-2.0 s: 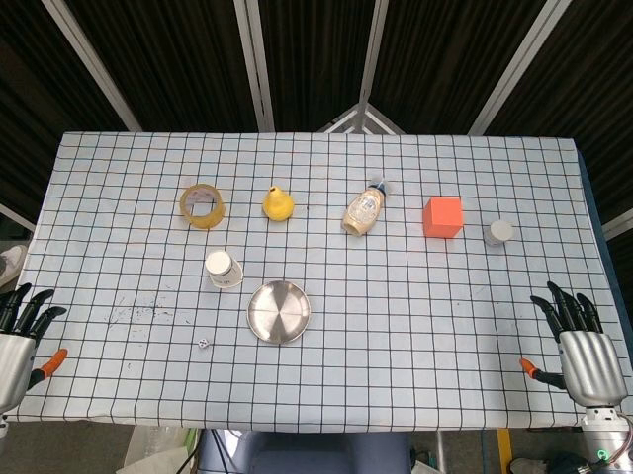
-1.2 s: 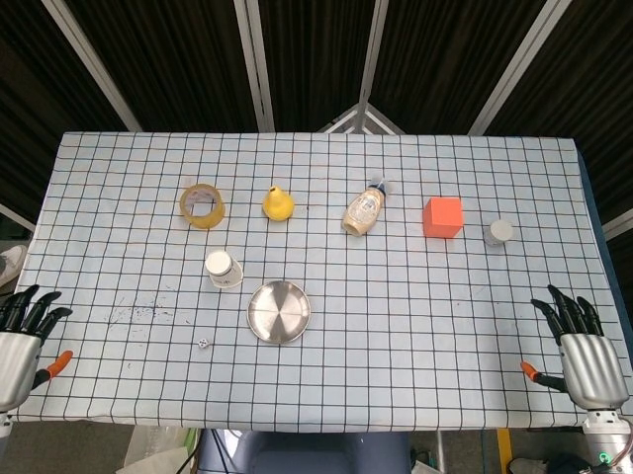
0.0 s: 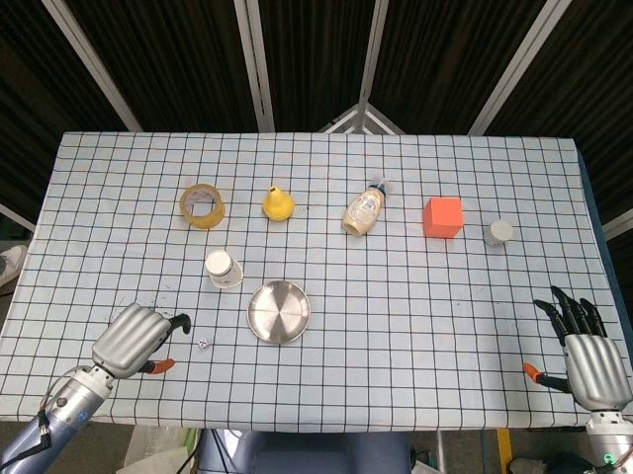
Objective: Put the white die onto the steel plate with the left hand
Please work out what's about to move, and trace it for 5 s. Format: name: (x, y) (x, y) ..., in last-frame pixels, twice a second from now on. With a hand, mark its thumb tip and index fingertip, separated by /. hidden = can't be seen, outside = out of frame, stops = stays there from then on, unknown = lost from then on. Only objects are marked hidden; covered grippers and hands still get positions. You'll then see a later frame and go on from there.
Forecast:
left robot hand: (173, 361)/(187, 331) (174, 356)/(189, 330) (195, 347)/(208, 326) (194, 355)/(210, 333) (200, 355)/(212, 337) (200, 352)/(210, 339) (200, 351)/(209, 340) (201, 350)/(209, 340) (201, 348)/(208, 339) (217, 340)/(225, 331) (258, 331)/(267, 321)

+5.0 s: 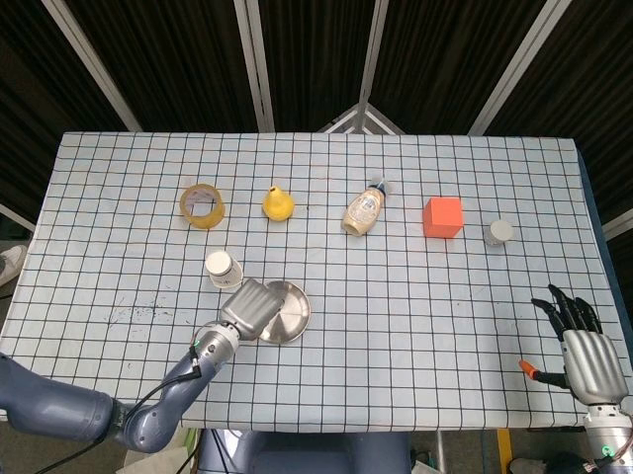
left robot hand: (258, 331)/(267, 321) (275, 320)/(284, 310) (276, 318)/(289, 306) (260, 311)/(281, 275) (205, 286)/(219, 238) (176, 272)/(187, 222) (206, 282)/(220, 241) (220, 283)/(233, 242) (220, 280)/(234, 242) (216, 278)/(229, 244) (214, 278)/(228, 246)

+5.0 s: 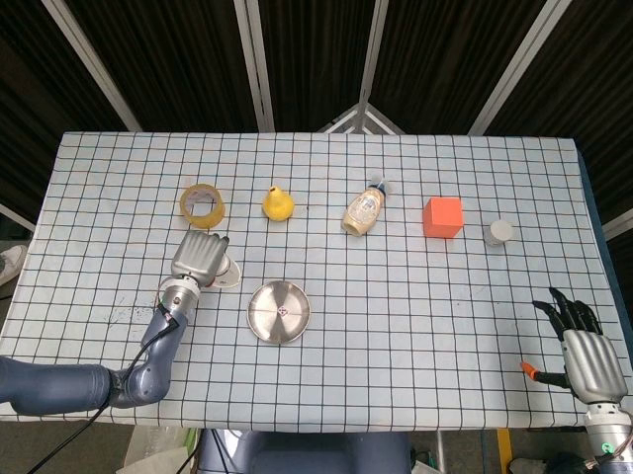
white paper cup: (222, 270) (232, 268) (257, 271) (274, 301) (275, 307) (273, 302) (285, 304) (289, 306) (288, 308) stops
left robot hand: (214, 278)/(228, 246) (222, 277)/(235, 245) (244, 280)/(254, 248) (262, 309)/(277, 278) (267, 315)/(286, 282) (266, 309)/(284, 277) (277, 311)/(296, 280) (281, 312)/(302, 281) (280, 315)/(300, 284) stops

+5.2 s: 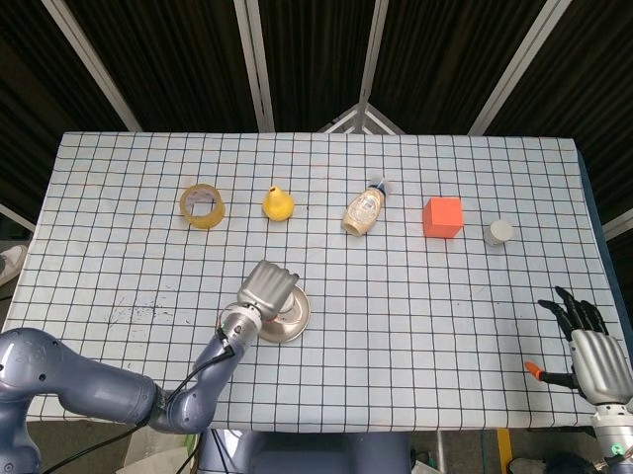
white paper cup: (283, 306) (291, 315) (294, 320) (291, 320) (283, 313) (292, 314) (293, 317) (255, 280) (190, 263) (191, 273) (195, 276)
round steel plate: (279, 311) (284, 318) (287, 321) (290, 325) (285, 323) stops
left robot hand: (275, 313)/(296, 283) (287, 326)/(299, 298) (287, 330)/(299, 302) (285, 329)/(297, 302) (278, 323)/(291, 295) (286, 324)/(300, 296) (286, 326)/(298, 299) (246, 292)/(256, 261) (181, 275)/(188, 245) (184, 283)/(190, 254) (176, 291)/(186, 247)

